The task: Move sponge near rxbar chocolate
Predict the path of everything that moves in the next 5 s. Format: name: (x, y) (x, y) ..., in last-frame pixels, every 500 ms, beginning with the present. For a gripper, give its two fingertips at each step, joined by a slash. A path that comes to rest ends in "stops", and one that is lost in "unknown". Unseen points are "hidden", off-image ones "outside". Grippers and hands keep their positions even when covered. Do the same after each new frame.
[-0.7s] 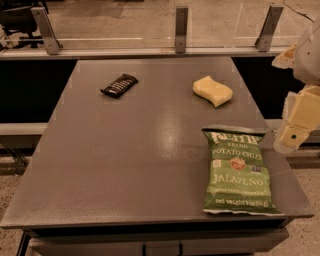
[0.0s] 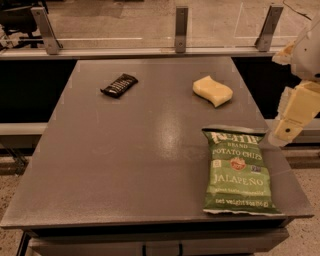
yellow sponge: (213, 91) (213, 91) (213, 91) (213, 91) (212, 91) (211, 91) (210, 88) (203, 77) (182, 64) (162, 59) (147, 65)
robot gripper with yellow fingers: (275, 142)/(274, 59) (252, 118)/(266, 56) (229, 93)/(258, 52) (215, 96)/(239, 61) (206, 99)/(225, 73) (202, 101)/(216, 83) (202, 96)/(214, 81) (197, 85)/(207, 70) (177, 72)/(187, 57) (158, 67)/(168, 51) (144, 74)/(153, 58)

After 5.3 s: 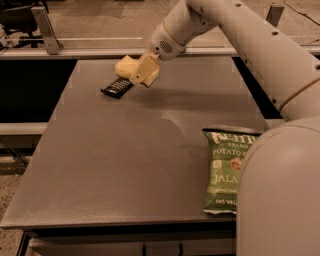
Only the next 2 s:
yellow sponge: (137, 71) (145, 88) (148, 94) stops
robot gripper with yellow fingers: (134, 81)/(143, 63) (133, 86)/(149, 54) (138, 87)/(154, 48) (164, 82)/(173, 40) (186, 84)/(183, 36)

